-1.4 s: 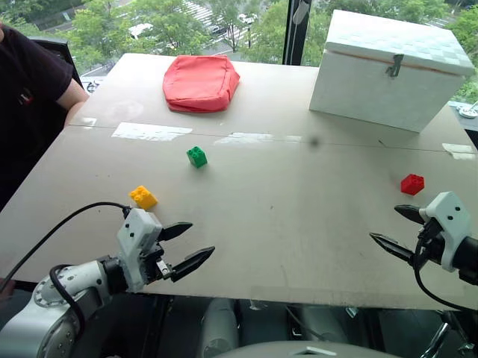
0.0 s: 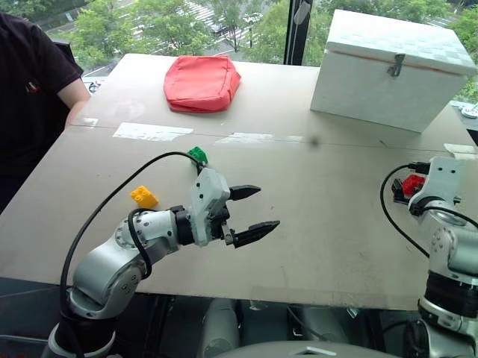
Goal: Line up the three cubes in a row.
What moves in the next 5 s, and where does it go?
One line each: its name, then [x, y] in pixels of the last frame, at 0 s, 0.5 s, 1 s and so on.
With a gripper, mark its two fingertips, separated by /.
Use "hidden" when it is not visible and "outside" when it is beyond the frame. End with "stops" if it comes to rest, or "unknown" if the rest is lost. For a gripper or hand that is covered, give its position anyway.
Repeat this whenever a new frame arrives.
red cube: [412, 184] [412, 184] [401, 180] [305, 185] [298, 189] [297, 190] [299, 190] [302, 190] [305, 191] [308, 191] [309, 191]
green cube: [197, 157] [197, 157] [197, 157] [199, 157] [197, 157] [197, 157] [200, 156] [203, 155] [204, 152] [242, 170] [261, 184]
yellow cube: [143, 198] [143, 198] [143, 198] [146, 197] [143, 198] [143, 198] [147, 197] [151, 195] [152, 193] [158, 191] [159, 191]
left gripper: [261, 189]/[280, 222] [260, 189]/[278, 222] [258, 190]/[276, 224] [232, 210]/[247, 245] [218, 210]/[235, 245] [214, 209]/[231, 242] [184, 178]/[210, 196] [176, 150]/[201, 157] [199, 150]/[209, 158] [242, 166]/[246, 178] [261, 178]/[263, 192]
right gripper: [429, 180]/[396, 180] [422, 180]/[394, 181] [406, 178]/[392, 182] [307, 177]/[304, 195] [300, 181]/[300, 198] [297, 180]/[298, 202] [312, 171]/[311, 197] [335, 164]/[324, 197] [346, 170]/[327, 208] [364, 182]/[342, 219] [381, 206]/[359, 243]

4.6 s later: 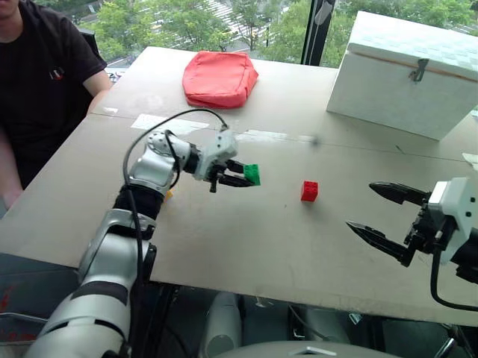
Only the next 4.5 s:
green cube: [252, 175] [264, 186] stops
yellow cube: [159, 191] [159, 191] [159, 191] [155, 191] [157, 189] [158, 188] [197, 176] [220, 183] [227, 184] [231, 183]
left gripper: [252, 170]/[255, 183] [264, 180]/[265, 195] [264, 176]/[265, 202] [173, 160]/[192, 178] [164, 173]/[179, 186] [156, 186]/[167, 195] [194, 175]/[205, 186] [219, 177]/[224, 192] [226, 178]/[229, 193] [232, 175]/[232, 195]
right gripper: [368, 185]/[346, 222] [384, 212]/[362, 248] [382, 207]/[360, 245] [341, 192]/[327, 235] [336, 197]/[323, 241] [331, 203]/[320, 247] [339, 201]/[325, 243] [344, 201]/[328, 244] [348, 200]/[331, 242] [348, 201]/[330, 243]

